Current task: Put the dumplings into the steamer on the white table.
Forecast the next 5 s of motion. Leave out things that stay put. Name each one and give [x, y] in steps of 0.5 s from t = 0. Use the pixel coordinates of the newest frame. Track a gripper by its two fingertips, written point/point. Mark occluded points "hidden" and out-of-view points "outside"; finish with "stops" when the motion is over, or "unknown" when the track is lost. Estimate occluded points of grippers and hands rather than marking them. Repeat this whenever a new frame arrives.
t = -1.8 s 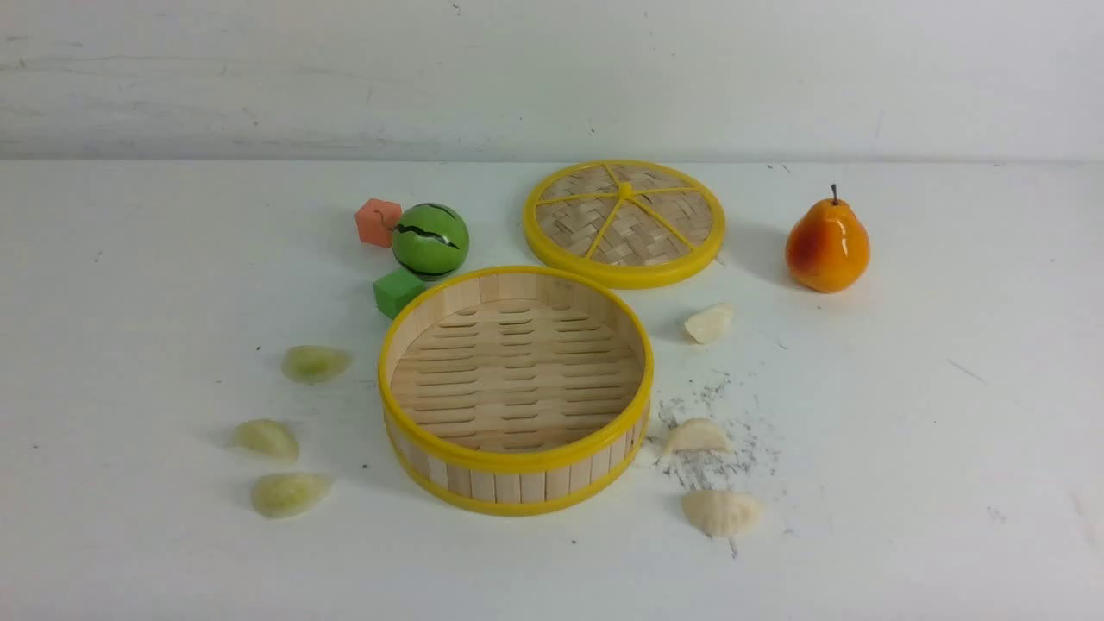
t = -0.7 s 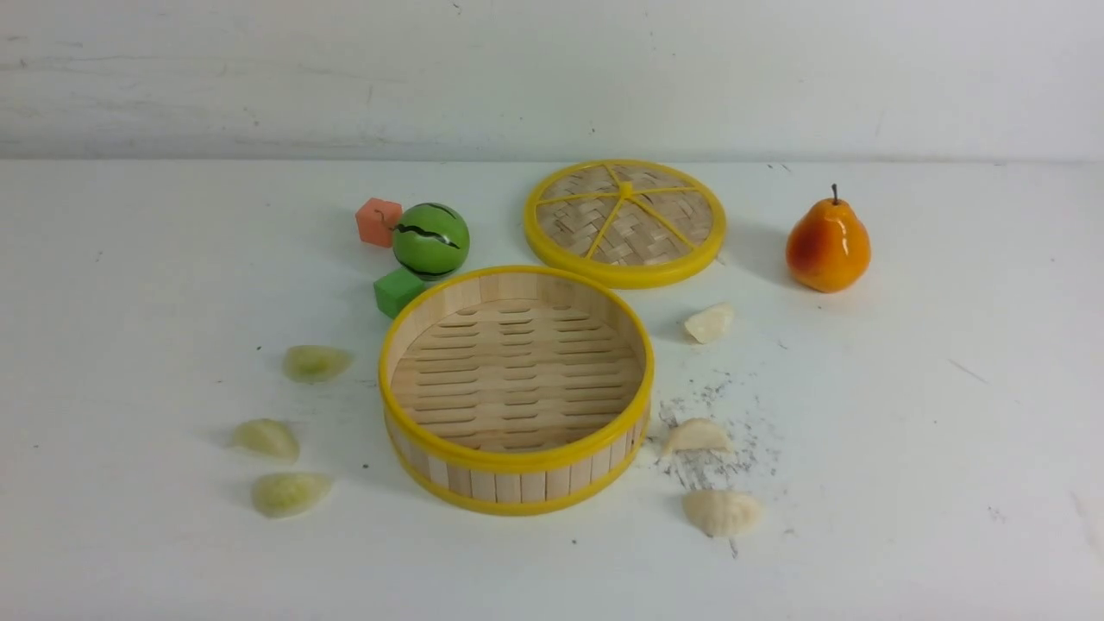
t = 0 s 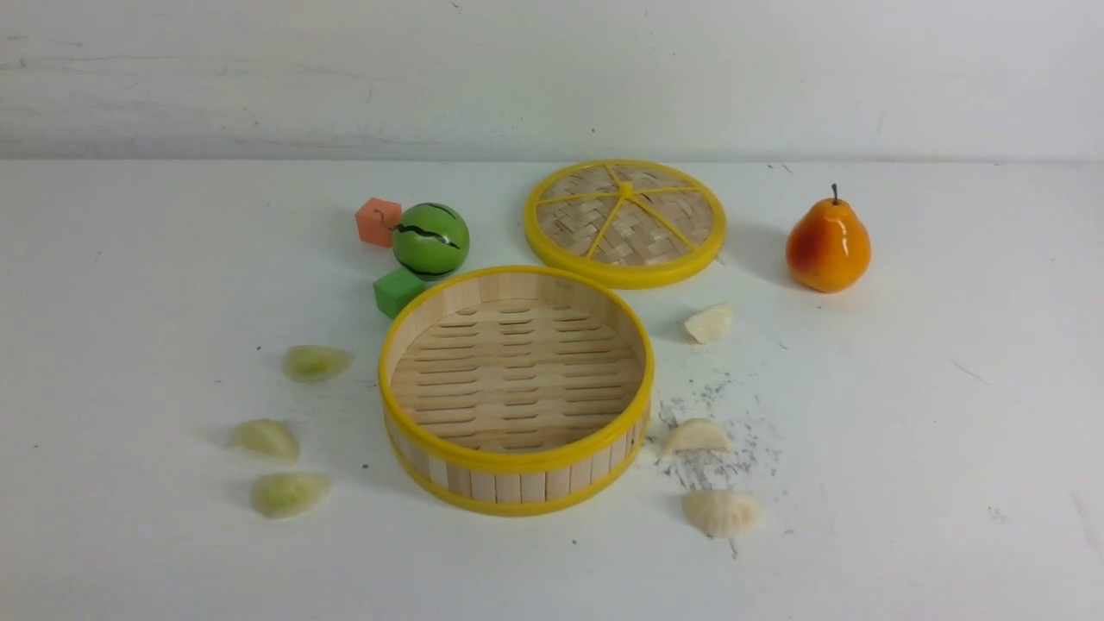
green dumpling: [317, 362] [317, 362] [317, 362] [317, 362] [317, 362] [317, 365] [317, 370] [369, 335] [460, 296] [483, 347] [488, 357]
robot's left gripper: outside outside [52, 413]/[52, 413] [265, 467]/[265, 467] [240, 322]/[258, 317] [274, 369]/[327, 339] [293, 364]/[316, 355] [299, 309]/[323, 303] [484, 304]/[505, 311] [444, 309]/[490, 322] [284, 392]/[334, 391]

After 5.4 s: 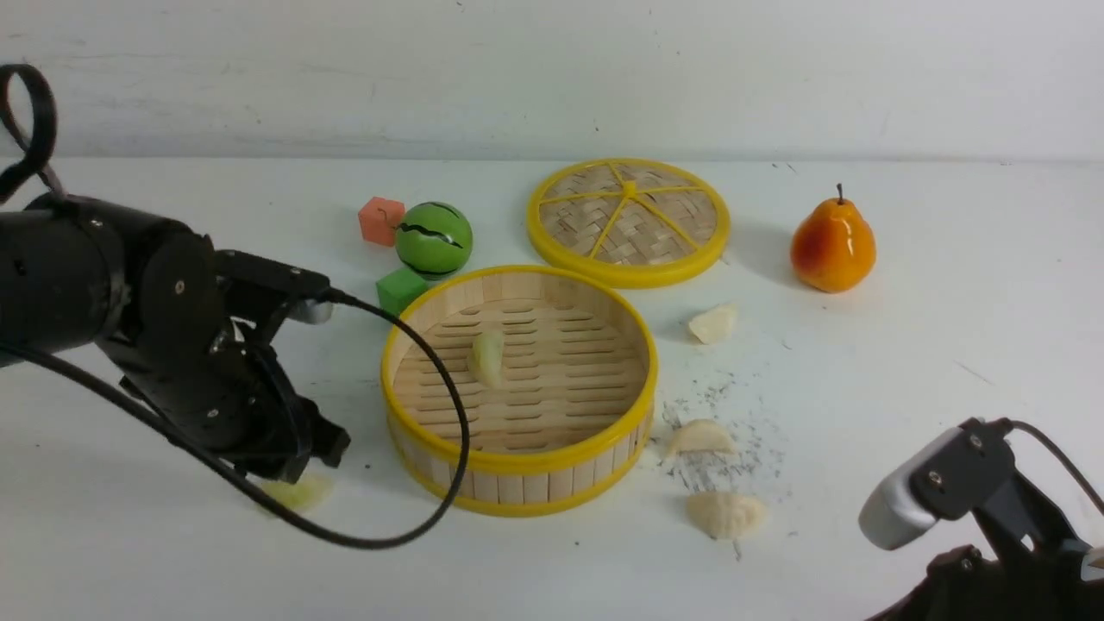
green dumpling: [290, 495] [285, 497] [290, 512] [448, 412] [545, 354] stops
green dumpling: hidden hidden hidden hidden [266, 440] [266, 440] [266, 440] [272, 440] [290, 360] [514, 334] [586, 349]
robot's left gripper: [256, 455]/[298, 471] [292, 469]/[315, 492] [291, 481]/[314, 482] [453, 306]/[472, 303] [539, 335]/[554, 331] [495, 281]/[534, 275] [267, 373]/[311, 356] [221, 444]/[281, 407] [262, 371]/[284, 361] [519, 293]/[543, 291] [603, 348]/[624, 347]

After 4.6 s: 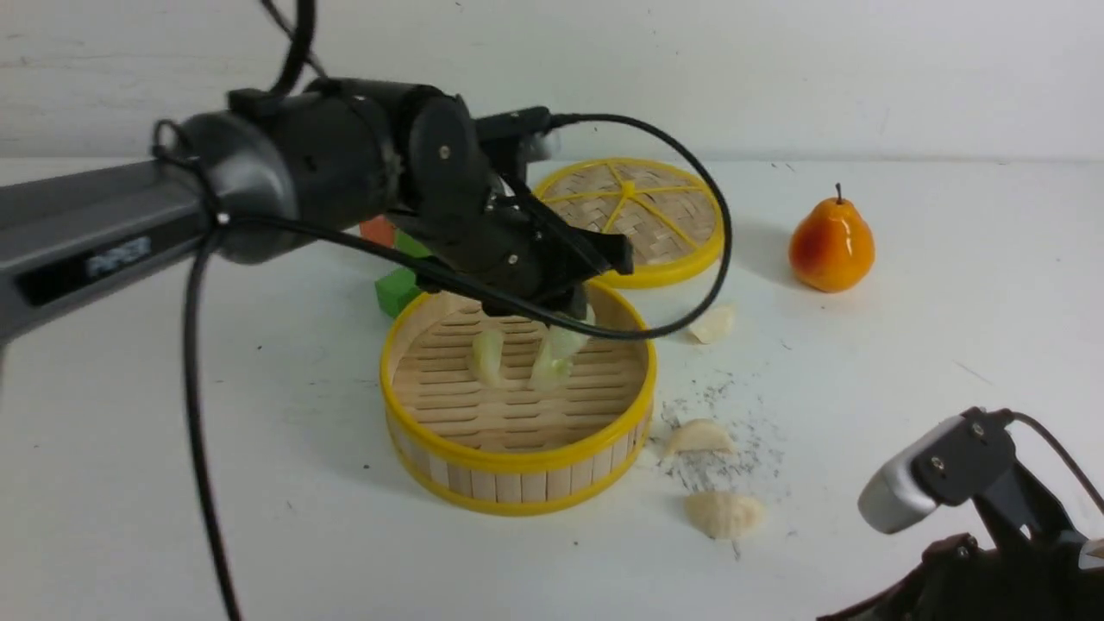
green dumpling: [569, 335] [590, 353] [607, 367] stops
white dumpling: [723, 512] [723, 512] [723, 512] [723, 512] [725, 513] [696, 529] [493, 420] [459, 421] stops
robot's left gripper: [554, 308]/[577, 306] [597, 353]/[624, 352] [542, 238]/[594, 242] [281, 255]/[281, 255] [46, 520]/[46, 520] outside outside outside stops
robot's right gripper: outside outside outside [745, 522]/[782, 484] [714, 516]/[735, 480] [728, 559]/[744, 542] [494, 401]/[516, 389] [438, 410]/[467, 399] [510, 343]/[557, 328] [714, 452]/[723, 411] [692, 449]/[698, 425]

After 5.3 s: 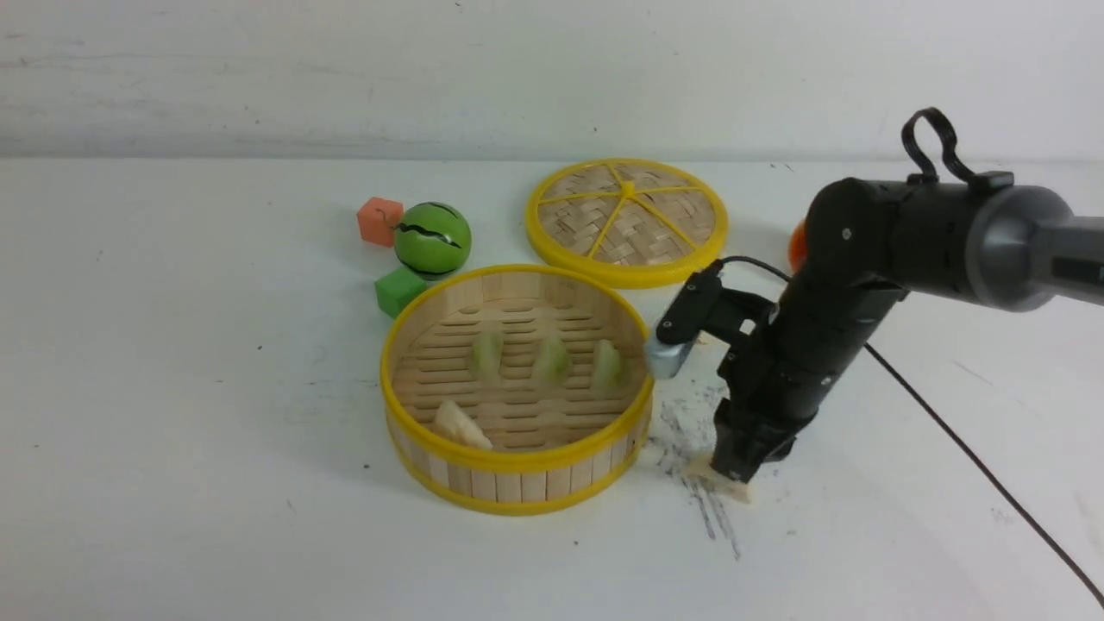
white dumpling: [719, 478] [719, 474] [724, 481] [714, 430] [525, 392] [512, 418] stops
white dumpling: hidden [711, 323] [711, 323] [711, 323] [711, 323] [711, 323] [709, 321] [706, 317] [700, 316] [714, 329] [730, 342]
robot's right gripper: [722, 470]/[729, 453] [743, 409]/[745, 406] [698, 473]/[716, 455] [681, 403]/[695, 394] [489, 385]/[505, 375] [475, 406]/[512, 385] [662, 182]/[704, 185] [687, 309]/[725, 320] [682, 306]/[710, 314] [693, 285]/[719, 285] [714, 250]/[715, 250]

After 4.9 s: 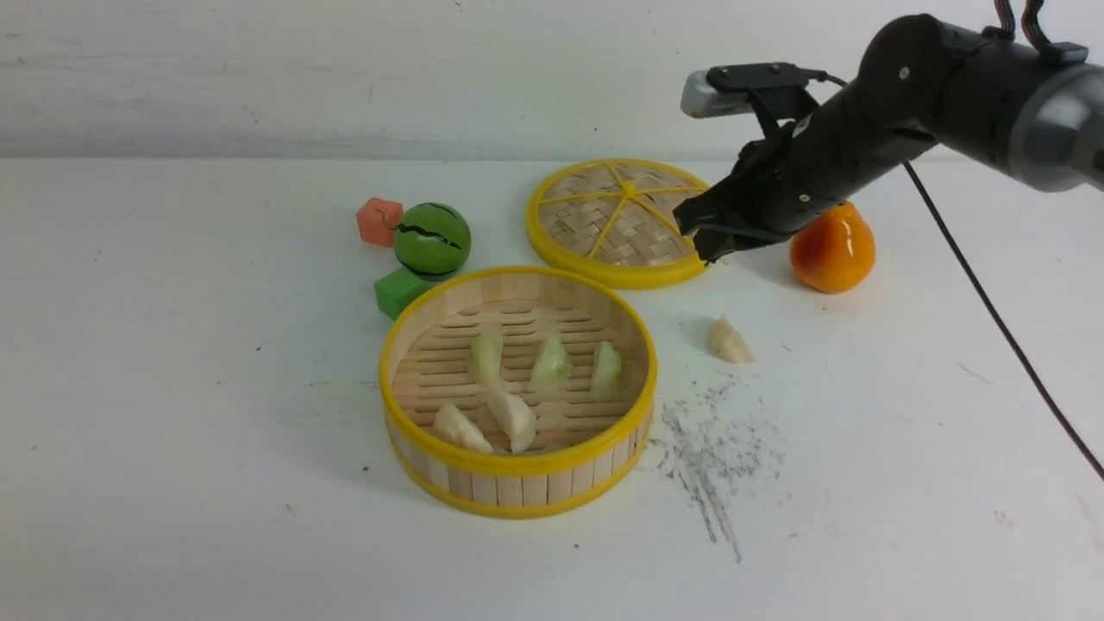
white dumpling: [730, 342] [730, 342] [731, 314] [580, 345] [567, 412] stops
robot's right gripper: [703, 245]/[704, 245] [697, 320]/[735, 311] [702, 299]/[719, 296] [531, 352]/[549, 348] [537, 401]/[562, 397] [577, 210]/[606, 199] [894, 221]/[894, 221] [1015, 531]/[1017, 529] outside outside outside

